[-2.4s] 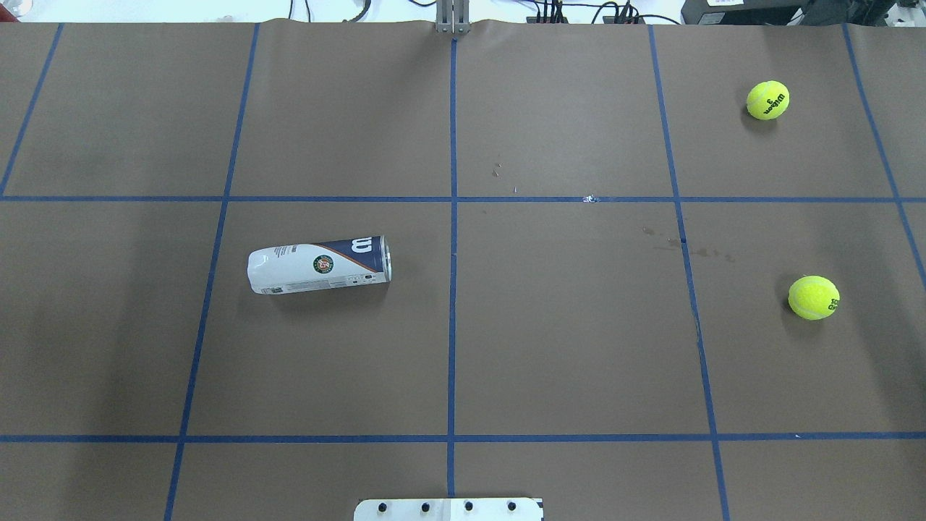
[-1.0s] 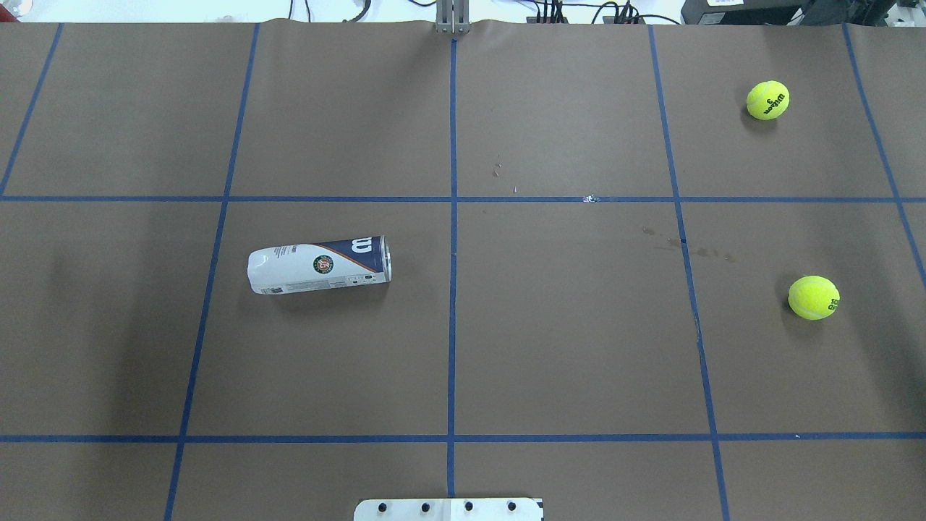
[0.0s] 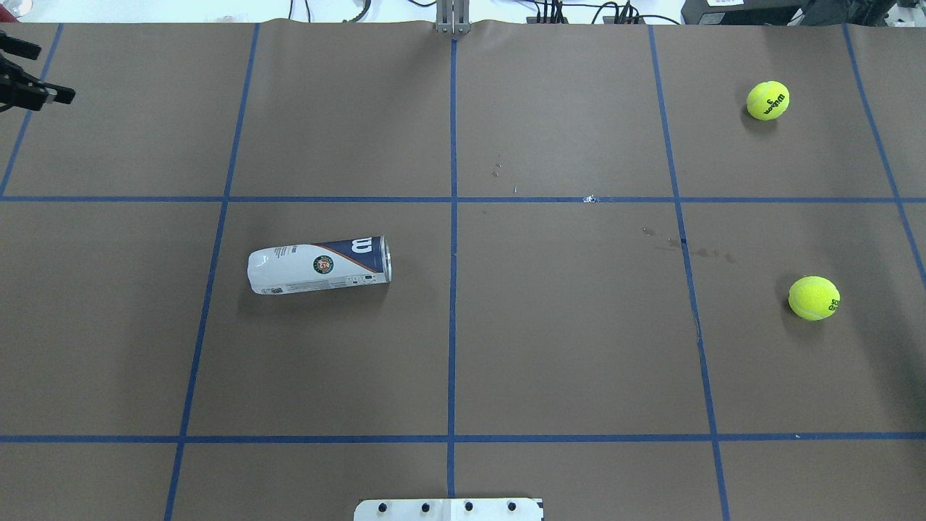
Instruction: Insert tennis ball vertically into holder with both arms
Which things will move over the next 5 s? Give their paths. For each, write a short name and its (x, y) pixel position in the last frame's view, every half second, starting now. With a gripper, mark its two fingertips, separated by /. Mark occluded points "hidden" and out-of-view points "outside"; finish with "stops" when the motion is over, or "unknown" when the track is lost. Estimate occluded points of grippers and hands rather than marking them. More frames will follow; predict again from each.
robot's left gripper: (35, 54)/(67, 95) (188, 43)/(212, 84) (304, 98)/(321, 140) (357, 147)/(368, 194) (361, 160)/(366, 209) (358, 172)/(363, 222) (365, 187)/(368, 240) (372, 188)/(371, 242) (366, 193)/(366, 247) (372, 221)/(374, 273) (375, 237)/(377, 289)

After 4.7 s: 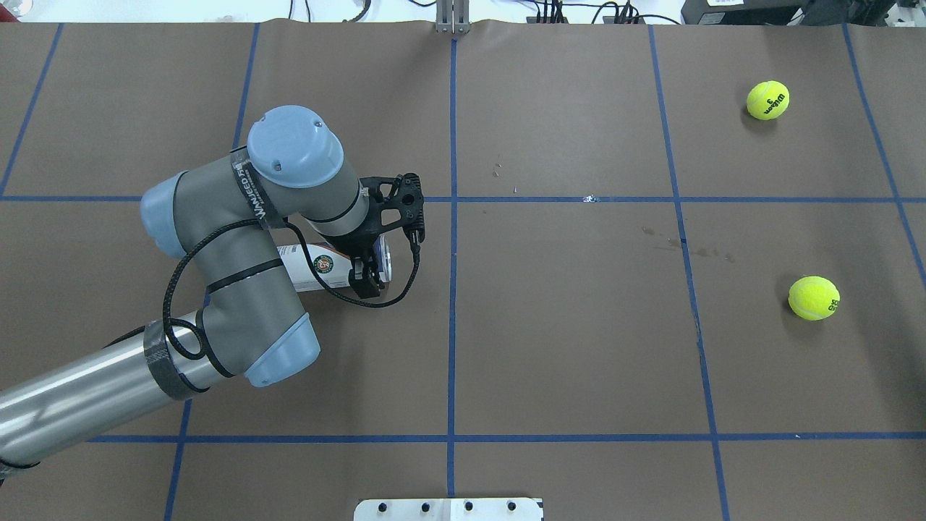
white tennis ball can: (320, 266) (320, 266) (320, 266) (321, 265) (322, 264) (324, 262) (326, 260) (353, 250) (401, 243) (447, 236) (481, 222)
robot's left gripper: (374, 232)/(376, 284) (376, 238)/(378, 289) (374, 237)/(377, 288) (376, 237)/(379, 286) (379, 237)/(381, 285) (383, 237)/(385, 282) (385, 237)/(387, 278) (407, 219)/(410, 263) (458, 196)/(468, 242) (489, 187)/(502, 231) (503, 161)/(516, 206)

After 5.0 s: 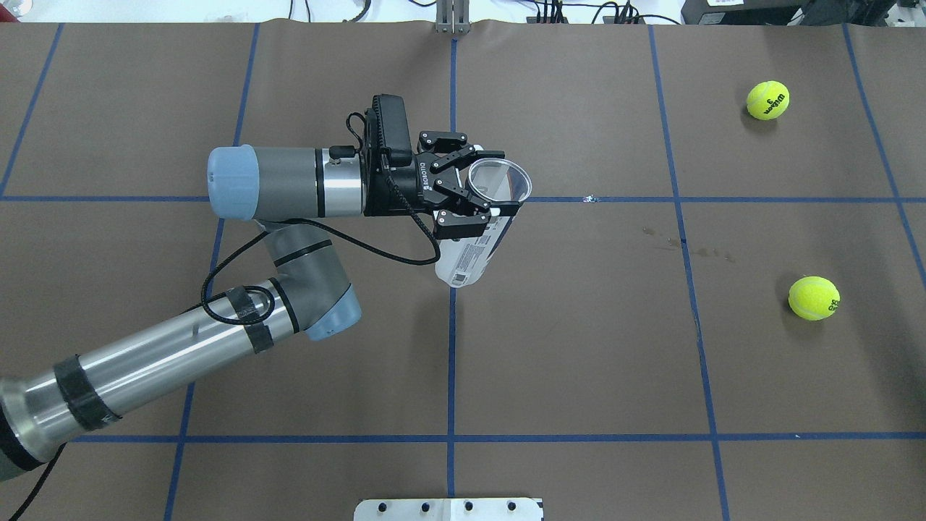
white tennis ball can: (482, 221) (506, 184) (472, 187) (473, 218) (472, 226) (463, 229) stops
robot's left gripper: (504, 160)/(517, 205) (530, 122)/(544, 173) (487, 134)/(500, 184) (489, 171)/(500, 220) (486, 178)/(497, 227) (477, 181)/(488, 230) (474, 176)/(486, 230) (463, 170)/(478, 228) (457, 172)/(473, 229) (459, 182)/(474, 237) (464, 188)/(477, 234)

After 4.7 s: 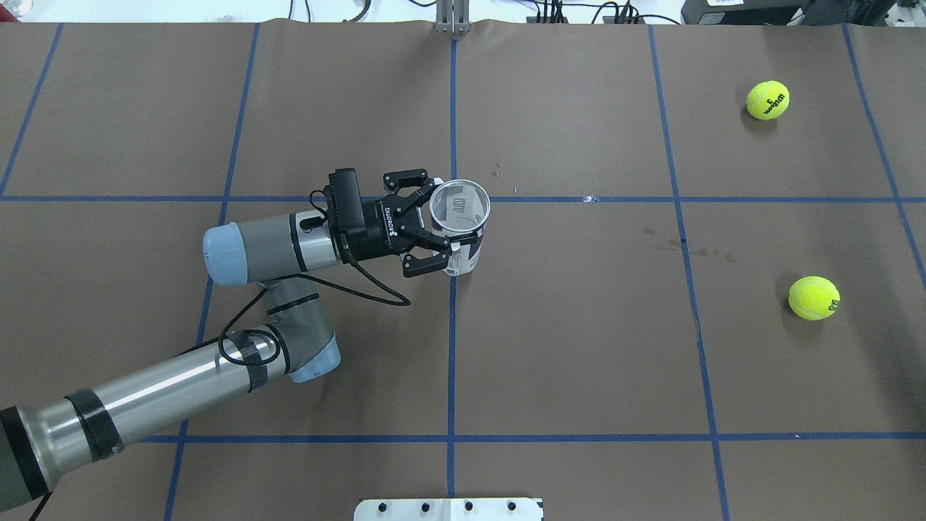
yellow tennis ball: (813, 298) (813, 298) (813, 298) (813, 298) (813, 298) (812, 298) (797, 268) (707, 187) (589, 142) (492, 153) (467, 168)
robot's right gripper: outside outside (914, 231)/outside (808, 272)/(861, 272) (792, 290)/(845, 287) (790, 294)/(838, 290) (782, 268)/(817, 266) (701, 177)/(739, 182) (568, 122)/(613, 140) (465, 133)/(512, 156) (444, 150)/(490, 172)

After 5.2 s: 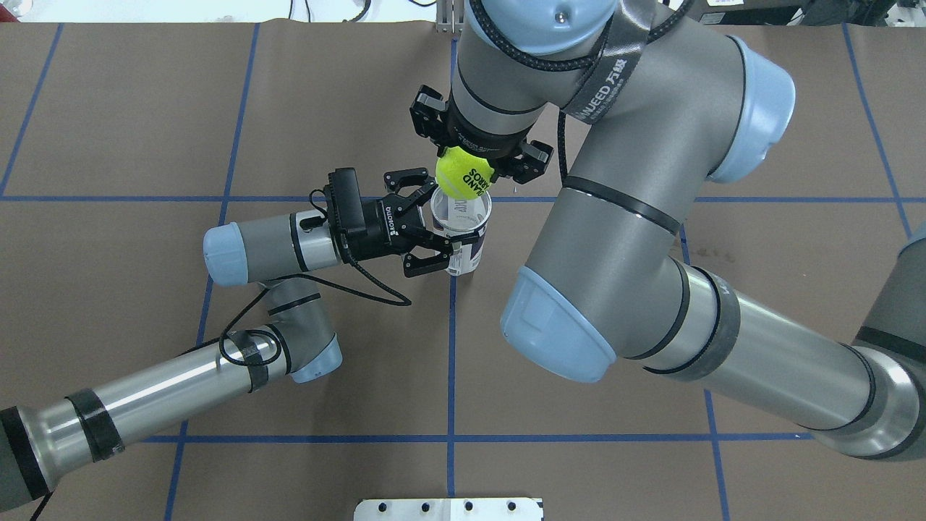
yellow tennis ball: (464, 172) (464, 187) (459, 213) (457, 249) stops
robot's right gripper: (445, 151)/(491, 173) (434, 146)/(502, 177) (435, 146)/(504, 176) (445, 142)/(515, 170) (493, 110)/(565, 135) (651, 91)/(723, 94) (749, 79)/(806, 73) (792, 75)/(842, 67) (776, 79)/(824, 73) (753, 89)/(800, 84) (752, 98)/(800, 91)

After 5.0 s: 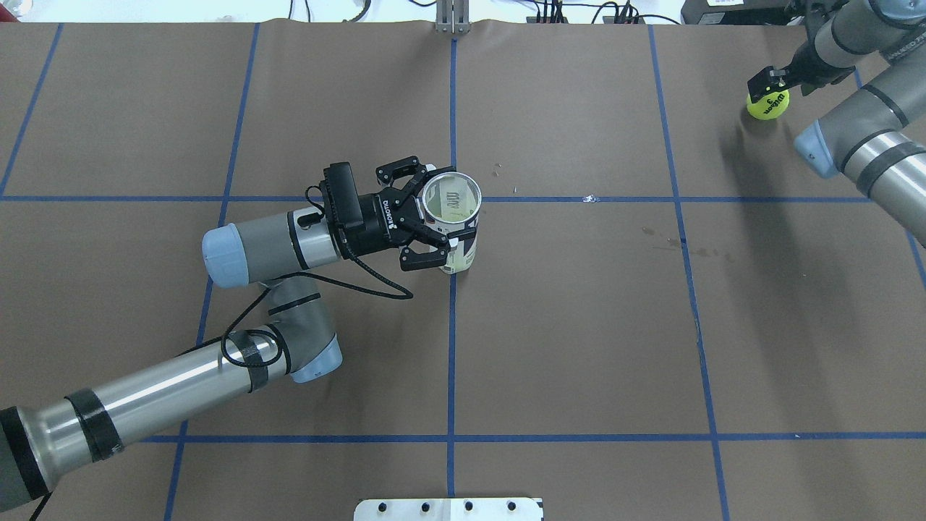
yellow tennis ball: (767, 100) (771, 100) (764, 91) (724, 66) (655, 70) (539, 120) (471, 160) (459, 184) (456, 224) stops
robot's right gripper: (753, 98)/(800, 91) (751, 103)/(794, 96) (748, 92)/(782, 86) (737, 51)/(773, 50) (644, 57)/(683, 70) (519, 105)/(564, 125) (447, 149)/(494, 173) (438, 155)/(485, 179) (427, 149)/(494, 182) (428, 150)/(496, 182) (485, 109)/(556, 133)

